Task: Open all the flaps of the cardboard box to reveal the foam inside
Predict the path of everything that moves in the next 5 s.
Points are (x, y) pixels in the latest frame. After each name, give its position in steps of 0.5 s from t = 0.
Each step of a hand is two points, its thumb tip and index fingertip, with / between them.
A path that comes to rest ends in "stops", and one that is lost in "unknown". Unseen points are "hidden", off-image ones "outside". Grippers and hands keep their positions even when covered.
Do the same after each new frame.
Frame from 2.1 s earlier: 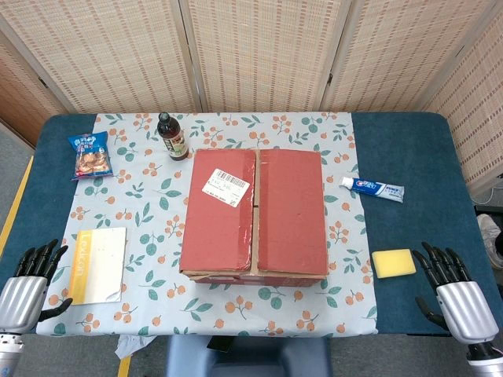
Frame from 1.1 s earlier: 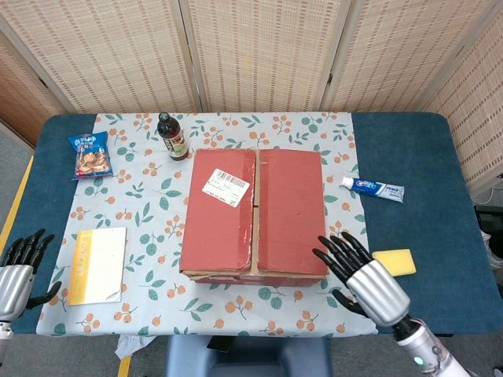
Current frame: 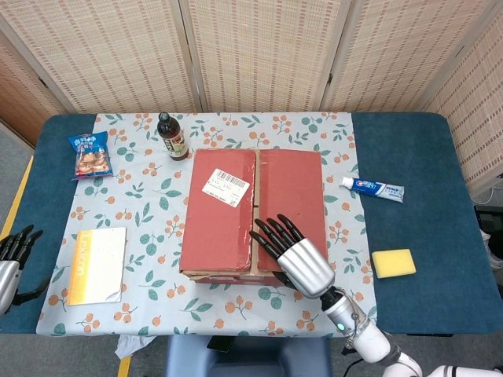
red cardboard box: (255, 214) (255, 214) (255, 212) (267, 213) (260, 215) stops
left robot hand: (49, 278)/(42, 231) (49, 278)/(41, 231) (51, 279)/(44, 232) (53, 278)/(46, 232) (72, 282)/(72, 234) (104, 271)/(107, 221) (137, 245)/(146, 200) (174, 259)/(190, 210) (191, 273)/(213, 219) (200, 274)/(222, 221) (208, 274)/(231, 223)
right robot hand: (273, 273)/(250, 232) (261, 266)/(237, 218) (284, 251)/(273, 207) (385, 274)/(401, 234) (429, 283)/(449, 241) (442, 278)/(460, 231) (450, 271)/(470, 223) (450, 269)/(469, 222) (453, 269)/(472, 222) (455, 269)/(477, 221) (455, 267)/(476, 220)

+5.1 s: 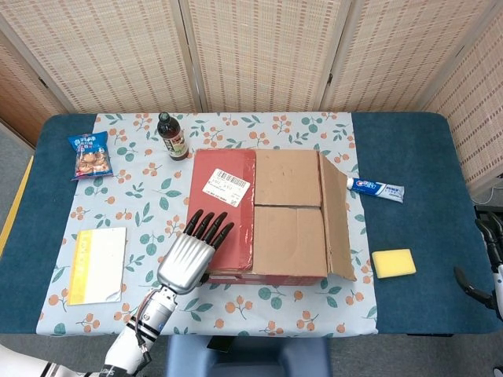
left robot hand: (210, 274)/(233, 223) (216, 273)/(240, 222) (222, 272)/(248, 222) (223, 271)/(249, 222) (225, 271)/(251, 221) (225, 272)/(251, 223) (227, 270)/(250, 222) (214, 258)/(231, 213) (194, 247)/(203, 203) (177, 244)/(181, 199) (161, 246)/(162, 197)
right robot hand: (455, 267)/(475, 220) (459, 268)/(481, 221) (464, 268)/(488, 221) (464, 268)/(489, 221) (465, 268)/(490, 221) (465, 267)/(490, 221) (466, 267)/(490, 221) (467, 268)/(491, 221) (465, 268)/(489, 221) (462, 268)/(485, 222) (459, 269)/(481, 222)

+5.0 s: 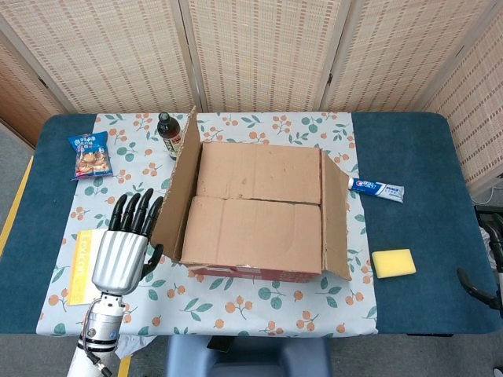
left robot hand: (161, 246)/(162, 197) (142, 256)/(133, 199) (112, 276)/(105, 222) (78, 287)/(72, 242) (56, 280)/(44, 235) (43, 275)/(28, 230) (38, 274)/(22, 229) (34, 272)/(20, 227) (20, 269)/(2, 225) (18, 265)/(0, 222) (20, 264)/(2, 221)
right robot hand: (459, 269)/(481, 222) (459, 269)/(483, 222) (431, 262)/(445, 214) (369, 227)/(365, 177) (316, 212)/(307, 166) (295, 204)/(284, 162) (289, 194)/(278, 150) (288, 177)/(278, 123) (296, 127)/(297, 76) (310, 120)/(313, 70) (311, 146)/(310, 97)

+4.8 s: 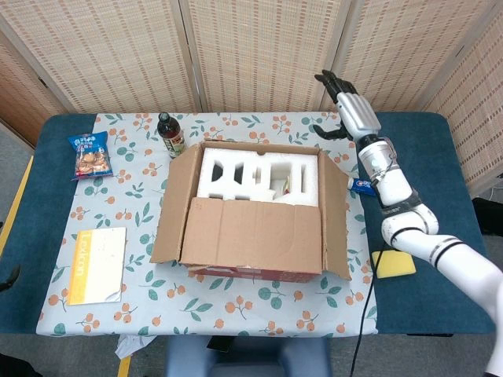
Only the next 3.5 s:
left robot hand: (19, 265)/(0, 221) (21, 264)/(5, 221) (17, 263)/(0, 221) (15, 262)/(0, 220) (15, 261)/(0, 219) (11, 261)/(0, 219) (19, 263)/(1, 220) (34, 268)/(22, 224)
right robot hand: (314, 126)/(315, 75) (307, 177)/(302, 129) (299, 212)/(284, 167) (295, 215)/(278, 170) (297, 220)/(275, 167) (299, 258)/(270, 194) (324, 296)/(298, 231) (376, 269)/(369, 217)

